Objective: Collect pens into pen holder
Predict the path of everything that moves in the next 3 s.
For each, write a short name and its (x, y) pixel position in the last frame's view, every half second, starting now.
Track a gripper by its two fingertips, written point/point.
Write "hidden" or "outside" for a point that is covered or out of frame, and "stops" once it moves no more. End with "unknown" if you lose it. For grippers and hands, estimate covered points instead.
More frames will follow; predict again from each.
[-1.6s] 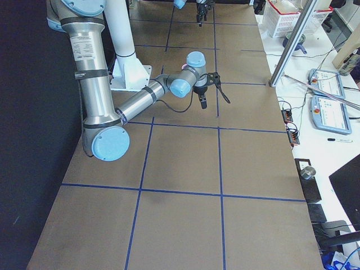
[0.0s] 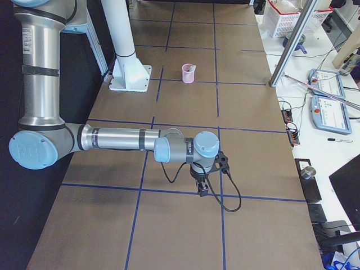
robot's right gripper: (194, 173)/(200, 192) (192, 174)/(196, 193) (193, 173)/(195, 192) (198, 168)/(202, 187) (196, 167)/(199, 186) (194, 167)/(197, 187) (194, 167)/(196, 187)

